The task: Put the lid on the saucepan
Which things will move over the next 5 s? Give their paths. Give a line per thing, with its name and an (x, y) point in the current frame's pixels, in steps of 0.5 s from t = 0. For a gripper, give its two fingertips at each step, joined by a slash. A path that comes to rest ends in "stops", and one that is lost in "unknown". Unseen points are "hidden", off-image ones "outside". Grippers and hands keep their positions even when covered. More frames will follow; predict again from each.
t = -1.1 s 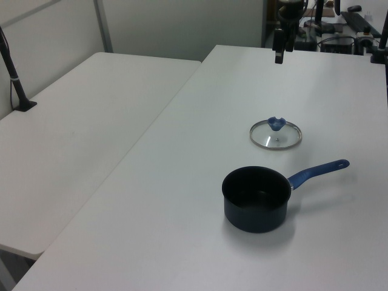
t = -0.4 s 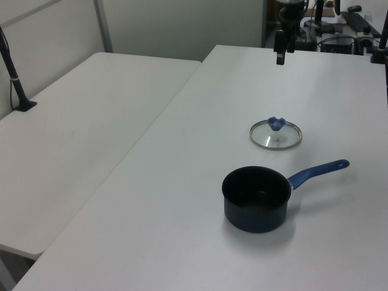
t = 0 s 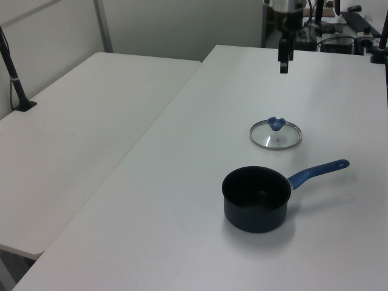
glass lid with blue knob: (276, 133) (276, 133) (276, 133) (276, 133) (273, 128) (257, 123) (250, 141) (255, 173) (257, 181) (260, 186) (261, 187)
gripper: (289, 61)/(284, 73) (281, 82)/(277, 94) (280, 103)/(276, 116) (279, 118)/(276, 131) (278, 121)/(276, 130) (259, 103)/(257, 112) (252, 125)/(252, 137) (258, 157)/(259, 171) (259, 165)/(261, 180) (261, 169)/(263, 184) (253, 152)/(252, 175)

